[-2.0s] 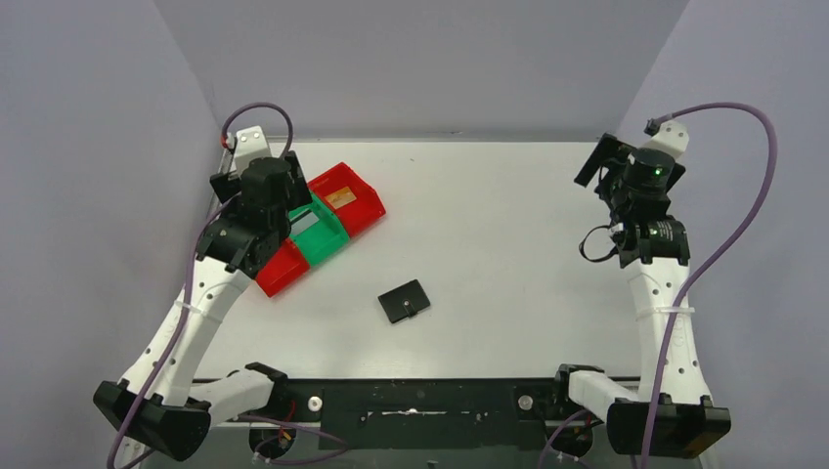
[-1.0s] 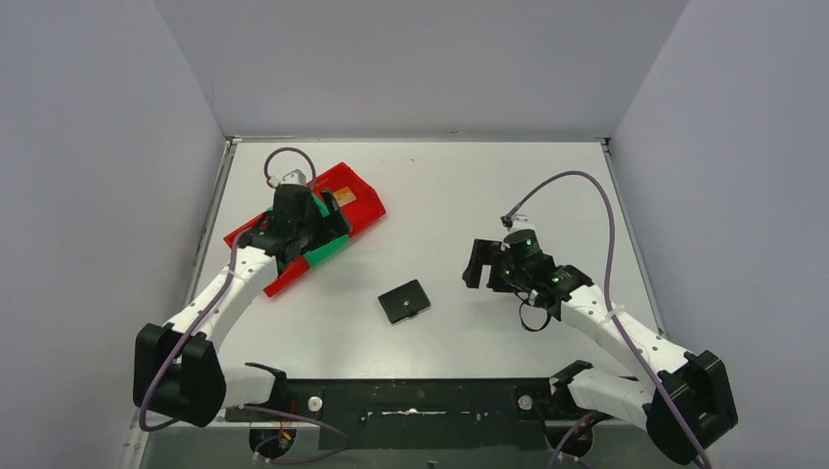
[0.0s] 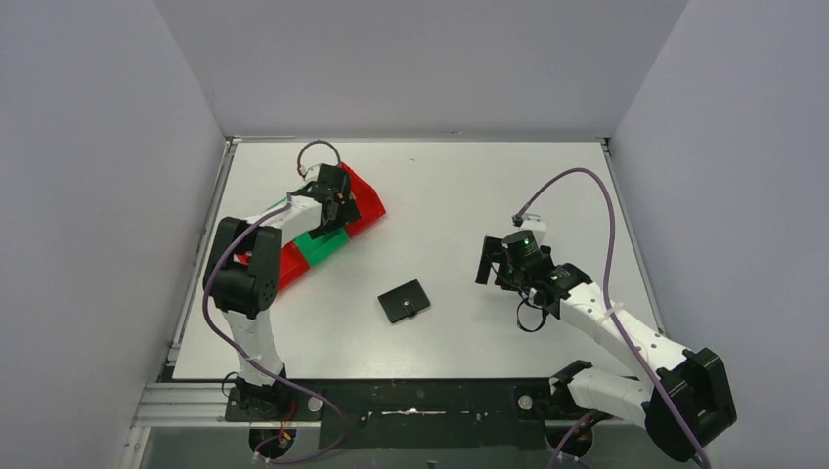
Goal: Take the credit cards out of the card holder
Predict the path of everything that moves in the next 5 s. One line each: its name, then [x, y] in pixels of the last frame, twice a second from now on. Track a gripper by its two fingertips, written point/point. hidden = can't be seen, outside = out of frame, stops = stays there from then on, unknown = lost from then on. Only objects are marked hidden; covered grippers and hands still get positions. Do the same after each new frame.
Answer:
red and green three-bin tray: [306, 229] [335, 235] [372, 239] [400, 240] stops
robot's left gripper: [325, 230]/[351, 219] [351, 236]/[376, 229] [400, 247]/[425, 245] [426, 248]/[454, 247] [405, 223]/[441, 220] [357, 250]/[376, 241] [357, 258]/[362, 255] [353, 267]/[358, 264] [348, 257]/[353, 255] [341, 248]/[345, 247] [338, 239]/[343, 238]
robot's right gripper: [479, 272]/[515, 278] [485, 272]/[521, 278] [504, 269]/[539, 282] [510, 269]/[544, 285] [497, 264]/[529, 276] [495, 267]/[527, 280] [500, 263]/[533, 278] stops

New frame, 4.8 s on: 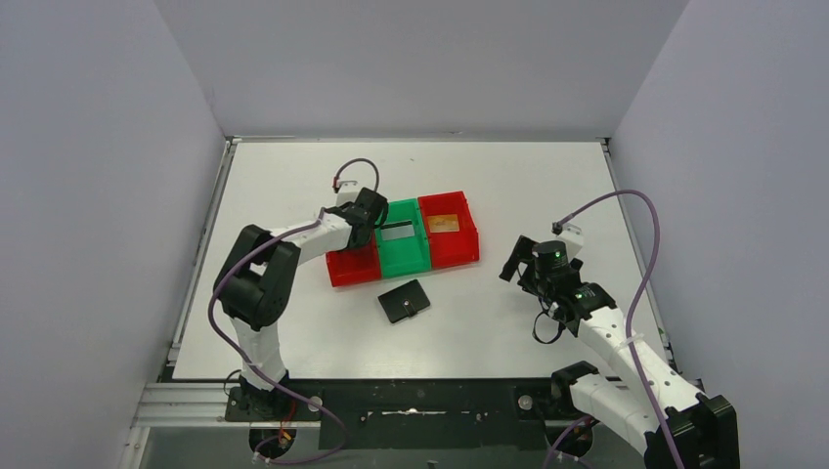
black card holder: [404, 301] [404, 301] [404, 301] [400, 305] [400, 308] [440, 308] [443, 308] [430, 314] [421, 317] stops
robot's left gripper: [338, 241]/[342, 241] [336, 228]/[352, 224] [317, 253]/[351, 241] [323, 273]/[354, 262] [356, 301]/[385, 298] [382, 303]/[411, 305] [407, 285]/[433, 291] [393, 287]/[419, 291] [391, 303]/[414, 308] [405, 311]/[419, 314] [410, 330]/[419, 332]
robot's right gripper: [506, 267]/[539, 281] [481, 267]/[513, 277] [408, 283]/[440, 294] [394, 293]/[414, 300] [409, 307]/[423, 309] [450, 307]/[465, 309] [479, 294]/[494, 300] [439, 296]/[448, 297] [429, 293]/[442, 290] [442, 321]/[452, 323] [424, 303]/[437, 305]

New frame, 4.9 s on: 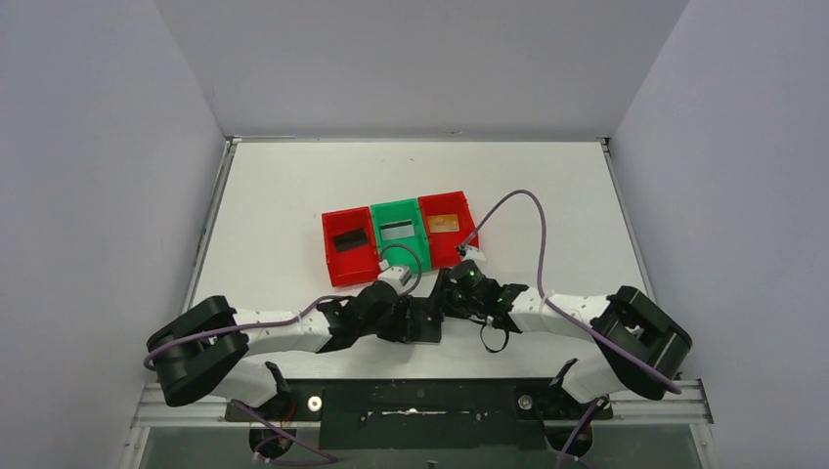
robot's left gripper: [410, 328]/[419, 330] [401, 320]/[414, 321] [393, 318]/[406, 317] [402, 320]/[415, 320] [414, 315]/[426, 315] [417, 314]/[427, 315] [414, 317]/[422, 317] [414, 317]/[420, 317] [415, 318]/[420, 318] [396, 314]/[416, 313] [380, 286]/[409, 283]
robot's right gripper: [425, 305]/[437, 307] [429, 313]/[449, 312] [422, 315]/[439, 313] [426, 314]/[433, 313] [432, 314]/[432, 314] [435, 316]/[457, 318] [427, 319]/[446, 321] [432, 318]/[441, 318] [437, 316]/[443, 317] [439, 302]/[458, 306] [435, 298]/[453, 309]

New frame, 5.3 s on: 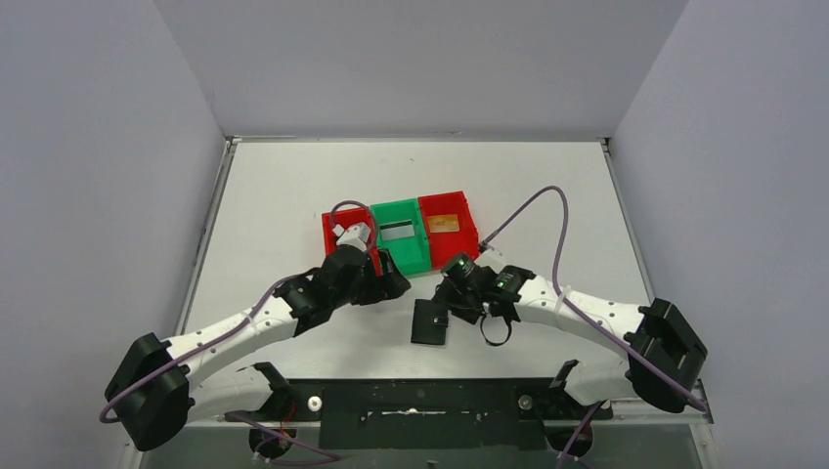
robot's left gripper: [383, 288]/[409, 284] [385, 298]/[410, 295] [389, 309]/[410, 308] [390, 312]/[409, 311] [390, 312]/[409, 312] [398, 310]/[416, 311] [401, 310]/[416, 310] [405, 309]/[417, 309] [406, 310]/[414, 310] [393, 318]/[409, 318] [392, 322]/[407, 321]
robot's right gripper: [435, 301]/[450, 311] [427, 312]/[438, 322] [428, 308]/[439, 317] [426, 313]/[440, 322] [429, 319]/[439, 326] [421, 316]/[432, 323] [427, 305]/[440, 313] [423, 310]/[436, 318] [422, 312]/[438, 322] [415, 317]/[428, 311] [425, 320]/[435, 311]

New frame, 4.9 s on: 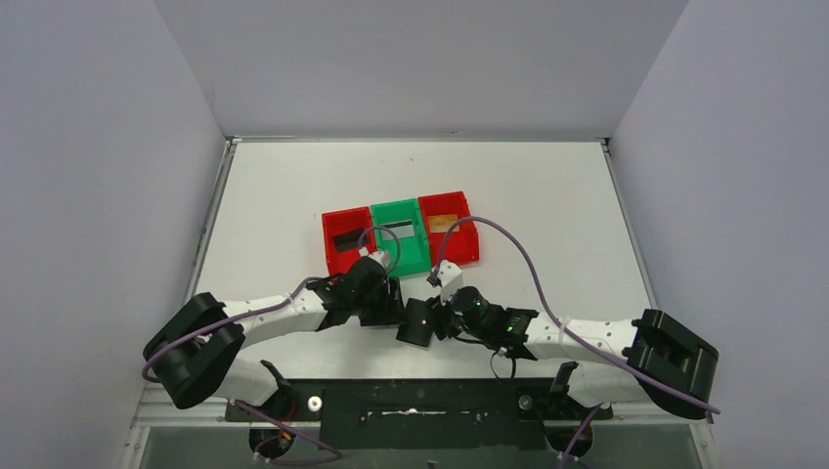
black card holder: [417, 323] [417, 323] [413, 319] [420, 318] [430, 319] [425, 326] [429, 333] [431, 336] [431, 336] [429, 329] [414, 311]
robot's left gripper: [392, 321]/[407, 321] [393, 321]/[409, 320] [398, 320]/[413, 320] [409, 317]/[418, 317] [415, 317]/[421, 317] [421, 313]/[426, 313] [401, 318]/[407, 318] [387, 307]/[399, 306] [377, 302]/[392, 300] [375, 302]/[390, 301] [357, 288]/[374, 285]
robot's right gripper: [427, 318]/[437, 310] [423, 326]/[431, 316] [423, 323]/[426, 319] [431, 322]/[431, 321] [432, 321]/[432, 321] [425, 324]/[426, 323] [451, 301]/[467, 301] [440, 338]/[457, 346] [443, 346]/[449, 350] [448, 351]/[448, 351] [418, 287]/[418, 287]

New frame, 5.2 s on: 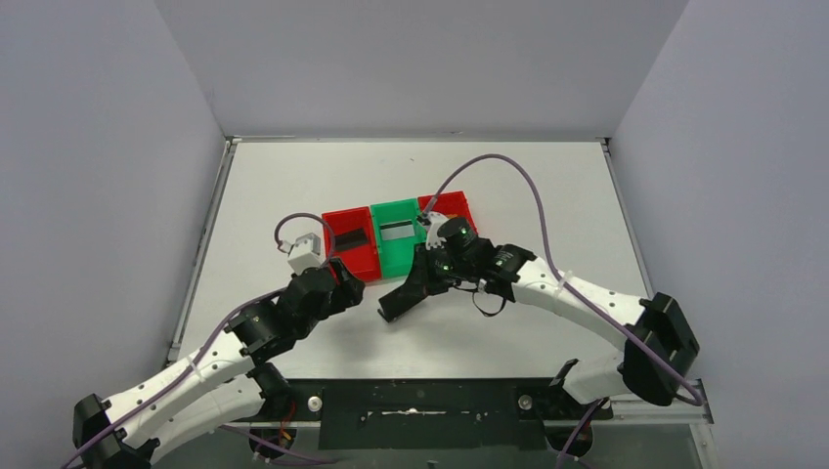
black card holder: [403, 301] [403, 311] [404, 320] [405, 325] [408, 325] [408, 325] [406, 325] stops
robot's left gripper: [344, 288]/[361, 283] [326, 293]/[345, 285] [362, 302]/[381, 300] [383, 313]/[401, 311] [382, 320]/[400, 318] [388, 319]/[405, 318] [394, 313]/[410, 312] [419, 311]/[433, 312] [419, 320]/[431, 320] [418, 313]/[420, 313] [414, 320]/[414, 320]
robot's right gripper: [403, 291]/[403, 291] [409, 311]/[409, 311] [440, 325]/[440, 325] [446, 320]/[446, 320] [448, 322]/[448, 322] [448, 323]/[448, 323] [445, 321]/[446, 321] [438, 318]/[443, 318] [446, 302]/[448, 303] [422, 306]/[423, 307] [412, 309]/[414, 310]

